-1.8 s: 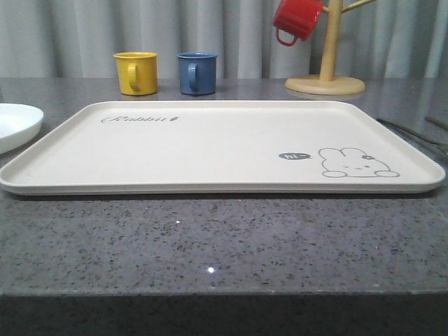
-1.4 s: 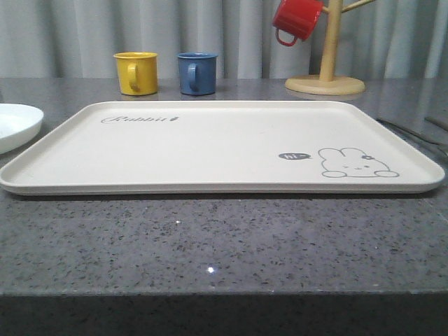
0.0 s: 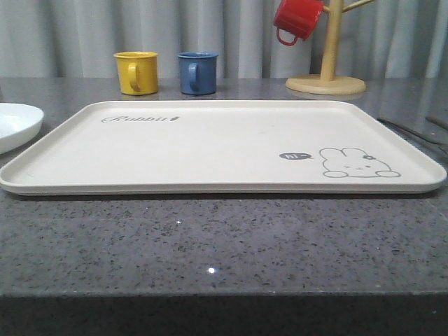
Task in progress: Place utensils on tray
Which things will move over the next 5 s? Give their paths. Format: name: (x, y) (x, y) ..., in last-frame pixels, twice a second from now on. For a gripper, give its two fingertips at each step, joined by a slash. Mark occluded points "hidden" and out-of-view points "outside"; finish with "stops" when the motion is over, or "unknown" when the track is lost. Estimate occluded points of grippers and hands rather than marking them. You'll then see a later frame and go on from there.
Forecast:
white plate: (18, 127) (18, 127) (18, 127) (18, 127) (11, 125) (30, 75) (84, 57) (139, 130) (145, 138) stops
robot's left gripper: outside outside outside outside outside outside (146, 53)/(147, 54) (180, 132)/(181, 133) (197, 108)/(210, 119) outside outside

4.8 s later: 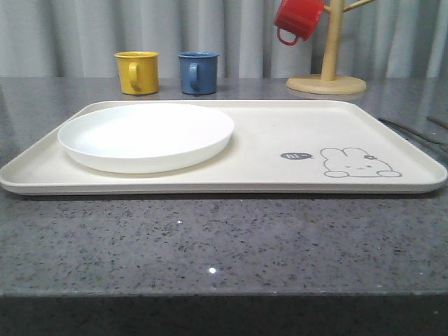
metal fork: (418, 135) (418, 135) (418, 135) (418, 135) (418, 135) (418, 135) (418, 135) (416, 116) (407, 36) (291, 97) (266, 145)
robot's right gripper: outside outside outside outside outside outside (423, 139)/outside (432, 138)/(439, 139) (415, 33)/(422, 33) (283, 92)/(289, 93) (263, 131)/(272, 132)

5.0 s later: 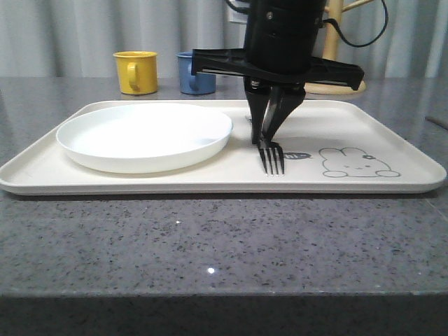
pair of metal chopsticks: (438, 123) (438, 123) (438, 123) (439, 123) (441, 123) (433, 124) (376, 130) (318, 137) (325, 144) stops
robot's right gripper: (263, 131)/(272, 132) (280, 97)/(307, 100) outside outside outside outside (370, 70)/(384, 73) (314, 127)/(327, 130) (321, 135)/(334, 136) (318, 106)/(349, 109) outside

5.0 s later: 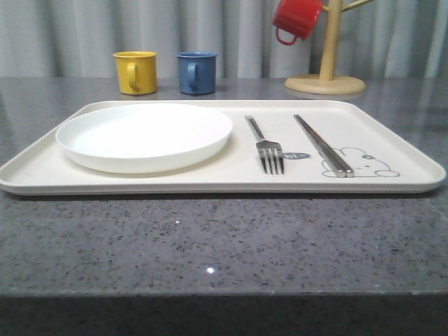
metal spoon: hidden hidden hidden hidden hidden hidden hidden (414, 79) (405, 112) (388, 131) (380, 141)
robot's right gripper: outside outside outside outside outside outside outside (422, 13)/(432, 16) (402, 70)/(412, 73) (369, 104)/(377, 106) (356, 124)/(364, 125)

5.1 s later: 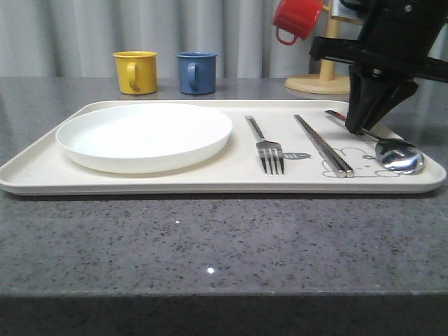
robot's right gripper: (356, 124)/(364, 125) (350, 115)/(372, 120) outside outside outside outside outside outside outside outside outside

